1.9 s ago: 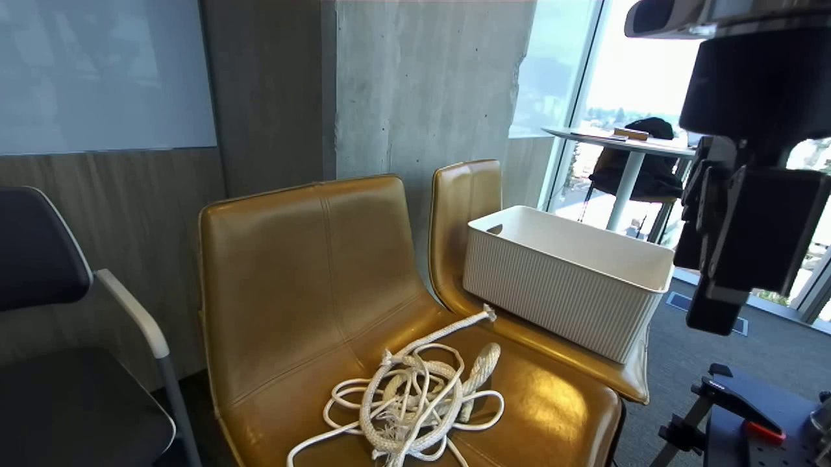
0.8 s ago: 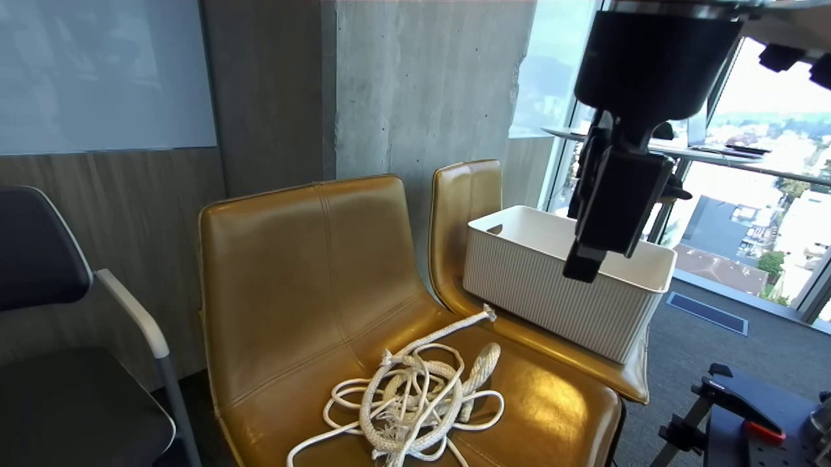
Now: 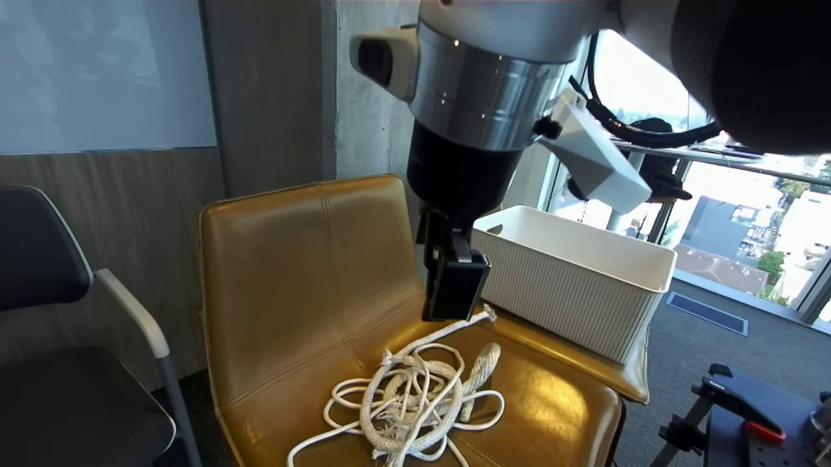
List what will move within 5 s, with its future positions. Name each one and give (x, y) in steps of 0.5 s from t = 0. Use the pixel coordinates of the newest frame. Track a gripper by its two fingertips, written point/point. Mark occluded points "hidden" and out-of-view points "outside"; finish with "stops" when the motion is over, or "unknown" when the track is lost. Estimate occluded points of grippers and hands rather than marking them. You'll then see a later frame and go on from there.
thick white rope with frayed ends: (418, 384) (418, 384) (418, 384) (418, 386) (415, 385) (419, 371) (450, 324) (501, 305) (502, 353) (506, 347) (509, 345)
thick white rope with taped end: (435, 398) (435, 398) (435, 398) (433, 401) (427, 402) (424, 388) (451, 306) (522, 176) (581, 75) (605, 64) (608, 73)
thin white cord: (403, 414) (403, 414) (403, 414) (401, 415) (397, 414) (394, 403) (419, 338) (489, 241) (541, 153) (567, 136) (572, 142)
black robot gripper: (444, 318)/(432, 263) (451, 387)/(436, 338) (446, 423)/(432, 378) (442, 451)/(427, 405) (436, 451)/(426, 420) (429, 403)/(424, 385) (457, 286)/(452, 271) (520, 136)/(515, 126) (584, 27)/(579, 24) (609, 14)/(604, 11) (611, 24)/(606, 21)

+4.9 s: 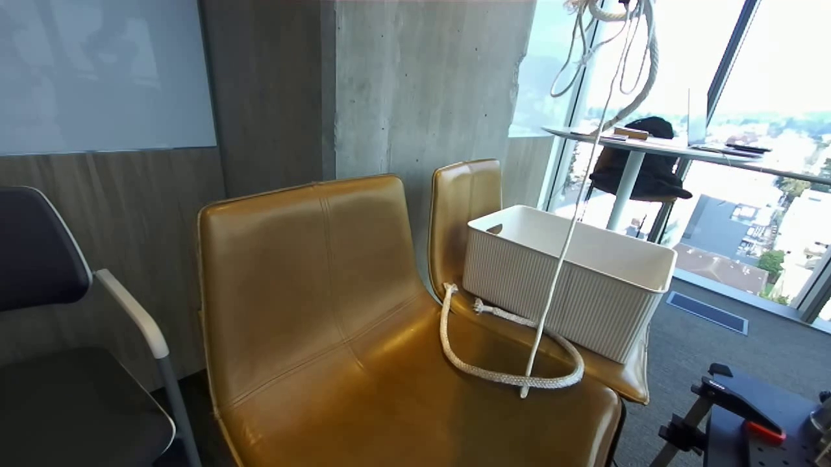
thick white rope with taped end: (623, 56) (569, 121) (567, 182) (576, 221) hidden hidden hidden hidden hidden hidden hidden
thin white cord: (586, 123) (538, 191) (521, 239) (525, 263) (511, 284) (501, 296) stops
black robot gripper: (627, 5)/(622, 1) (571, 77)/(567, 73) (564, 143)/(560, 137) (575, 189)/(571, 183) (567, 191)/(563, 176) (553, 218)/(541, 188) (543, 293)/(514, 245) (579, 395)/(533, 336) (558, 403)/(519, 350) (552, 413)/(522, 371) (541, 402)/(534, 389)

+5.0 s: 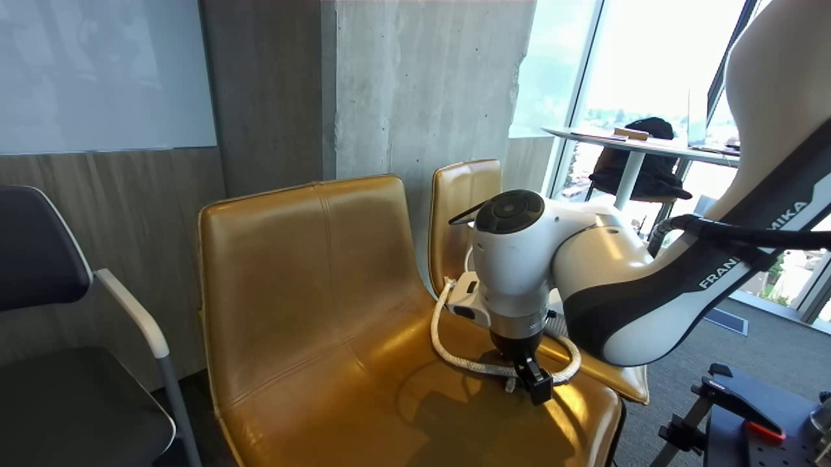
thick white rope with frayed ends: (501, 339) (497, 328) (493, 282) (509, 180) (529, 123) (552, 147) (584, 191) (613, 219) (601, 211) (597, 208) hidden
thin white cord: (497, 292) (496, 287) (495, 274) (483, 279) stops
black robot gripper: (541, 402)/(534, 389) (529, 379)/(523, 370) (519, 289)/(513, 279) (534, 157)/(526, 147) (550, 92)/(542, 82) (569, 119)/(562, 110) (602, 163)/(595, 154) (636, 193)/(627, 183) (626, 184)/(618, 174) (622, 171)/(613, 161) (595, 184)/(588, 162)

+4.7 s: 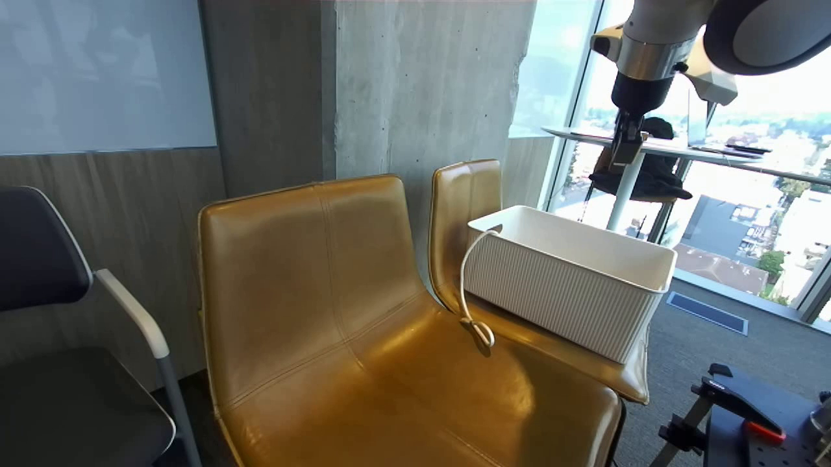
thin white cord: (478, 282) (478, 282) (478, 282) (478, 282) (477, 282) (473, 282) (469, 282) (466, 265) (466, 217) hidden hidden
black robot gripper: (621, 165)/(612, 153) (573, 201)/(567, 169) (525, 269)/(523, 230) (502, 322)/(504, 285) (492, 347)/(494, 317) (486, 345)/(488, 323) (480, 344)/(481, 329) (476, 307)/(475, 298) (474, 199)/(472, 191) (512, 184)/(510, 174) (564, 204)/(562, 190)

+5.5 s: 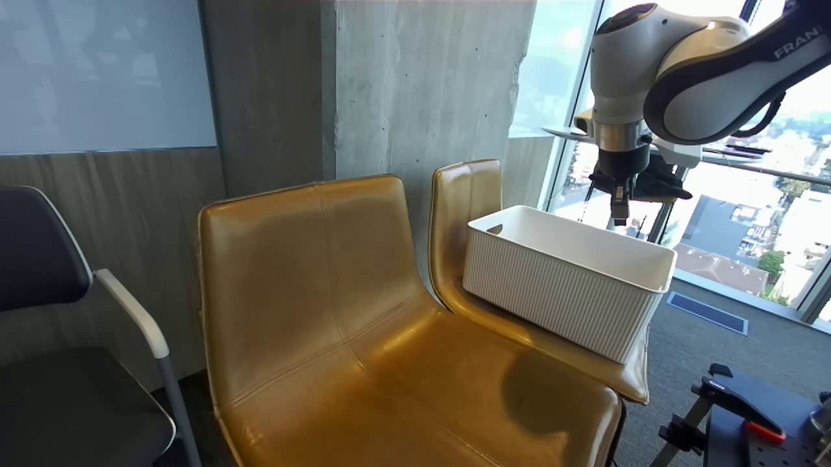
black robot gripper: (619, 224)/(618, 208) (606, 199)/(596, 180) (593, 173)/(574, 152) (589, 176)/(565, 154) (587, 184)/(557, 162) (584, 191)/(550, 169) (586, 223)/(552, 201) (588, 255)/(555, 233) (581, 272)/(548, 250) (572, 285)/(538, 262) (561, 292)/(528, 269)

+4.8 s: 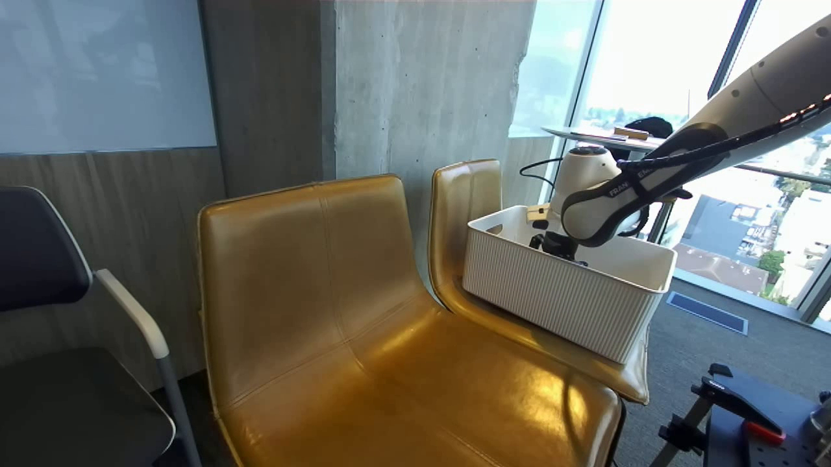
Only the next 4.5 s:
thick white rope with taped end: hidden hidden hidden hidden hidden hidden (536, 255) (531, 230) (432, 270) (333, 310)
thin white cord: hidden hidden hidden hidden hidden hidden (537, 256) (538, 232) (446, 269) (355, 306)
black robot gripper: (566, 293)/(532, 270) (554, 290)/(523, 268) (542, 287)/(513, 266) (535, 285)/(510, 266) (539, 284)/(522, 270) (544, 277)/(532, 268) (551, 245)/(537, 235) (558, 194)/(543, 183) (477, 200)/(454, 185) (397, 206)/(365, 187)

